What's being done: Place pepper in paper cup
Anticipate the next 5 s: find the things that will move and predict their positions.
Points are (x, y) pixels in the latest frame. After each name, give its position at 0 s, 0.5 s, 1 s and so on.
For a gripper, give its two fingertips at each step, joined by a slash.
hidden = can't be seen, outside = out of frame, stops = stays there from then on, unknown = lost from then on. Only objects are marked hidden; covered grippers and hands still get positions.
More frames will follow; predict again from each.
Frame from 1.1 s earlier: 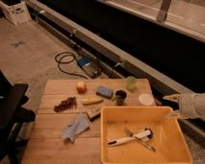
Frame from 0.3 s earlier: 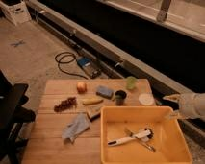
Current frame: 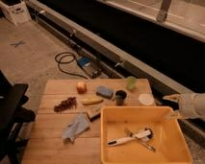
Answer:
robot's right gripper: (167, 118)/(164, 97) (167, 118)/(164, 97) (167, 118)/(164, 97) (154, 110)/(148, 91) (142, 101)/(135, 83) (140, 100)/(133, 83) (129, 97)/(122, 81) (121, 100)/(113, 86) (117, 104)/(109, 90) (117, 106)/(109, 93) (114, 100)/(112, 96)

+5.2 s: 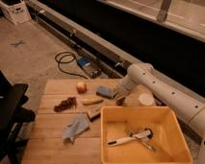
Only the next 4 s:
small green pepper: (117, 97) (118, 95) (123, 88) (134, 83) (140, 86) (143, 92) (147, 97) (146, 99) (145, 101)
robot's right gripper: (114, 99)/(113, 97) (114, 97)/(113, 95) (118, 86)/(118, 85) (130, 80)/(129, 79) (141, 83)/(141, 82) (146, 90)/(145, 88) (142, 93)/(142, 92) (141, 101)/(139, 89) (143, 107)/(141, 87)

